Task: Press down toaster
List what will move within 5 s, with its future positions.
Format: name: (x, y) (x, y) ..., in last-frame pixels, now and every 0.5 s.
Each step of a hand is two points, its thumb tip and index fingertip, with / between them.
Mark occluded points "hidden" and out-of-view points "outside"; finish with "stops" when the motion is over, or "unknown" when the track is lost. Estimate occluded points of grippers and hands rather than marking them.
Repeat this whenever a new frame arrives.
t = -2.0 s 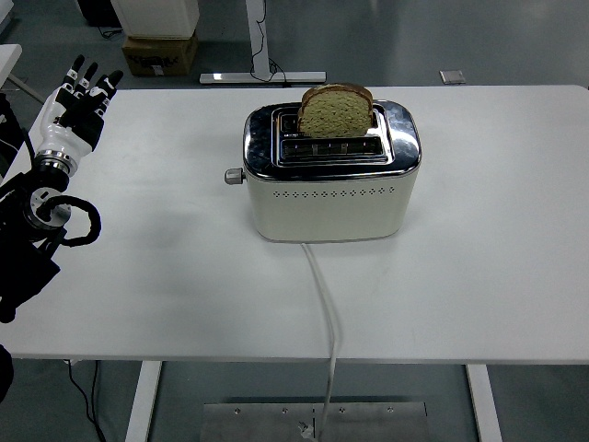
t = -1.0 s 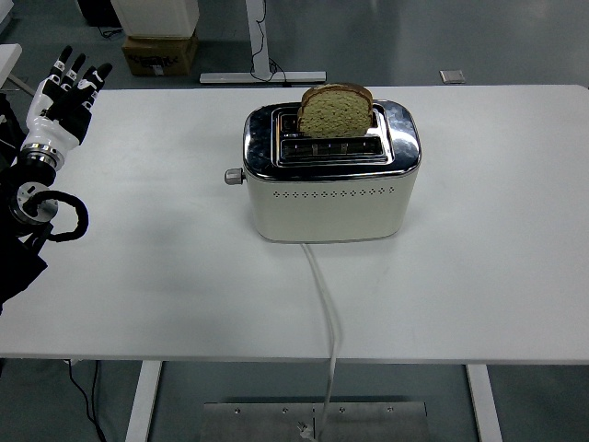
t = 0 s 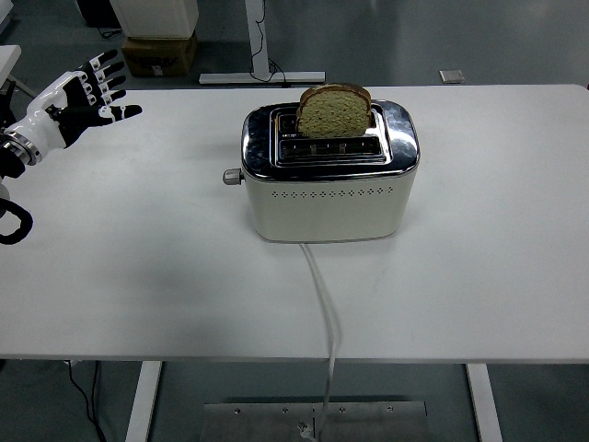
left robot hand: (141, 110)/(125, 93) (146, 154)/(136, 115) (140, 197)/(143, 138) (134, 236)/(152, 168) (151, 246)/(175, 175) (169, 241)/(192, 169) (172, 242)/(194, 170) (178, 247)/(199, 175) (183, 250)/(204, 180) (190, 251)/(211, 182) (187, 255)/(208, 186)

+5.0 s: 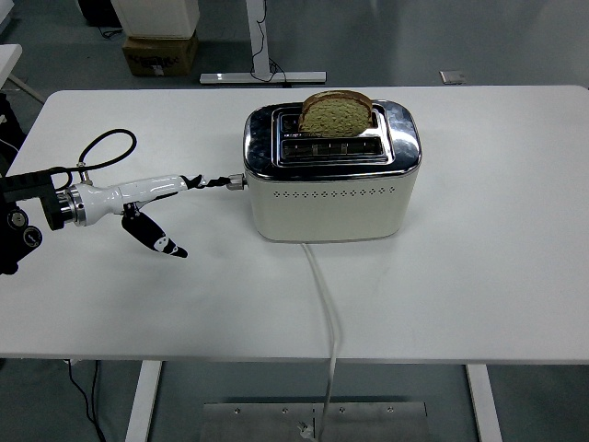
silver toaster lever: (235, 182) (236, 185) (237, 189) (238, 191) (238, 193) (238, 196) (239, 197) (235, 181) (234, 176) stops
slice of bread: (335, 126) (336, 131) (336, 134) (337, 137) (336, 139) (336, 140) (337, 141) (338, 124) (339, 119) stops
left robot hand: (187, 255)/(208, 186) (191, 258)/(212, 190) (193, 263)/(214, 194) (198, 265)/(218, 196) (199, 269)/(219, 200) (197, 270)/(217, 202) (193, 272)/(213, 204) (188, 274)/(206, 207) (165, 239)/(173, 175) (159, 164)/(151, 106) (137, 118)/(120, 81)

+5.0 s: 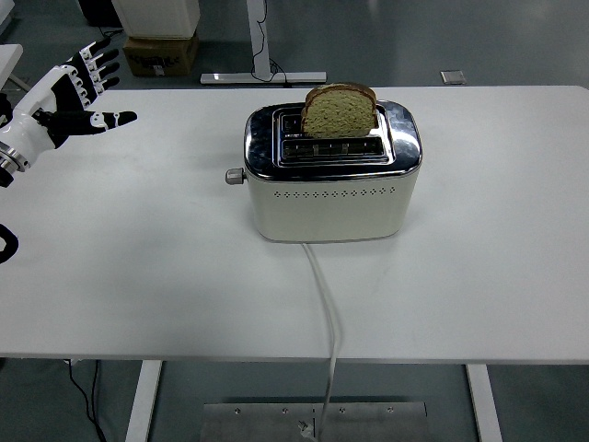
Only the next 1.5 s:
left robot hand: (136, 116)/(119, 80) (127, 89)/(110, 75) (137, 98)/(118, 96) (129, 92)/(107, 86)

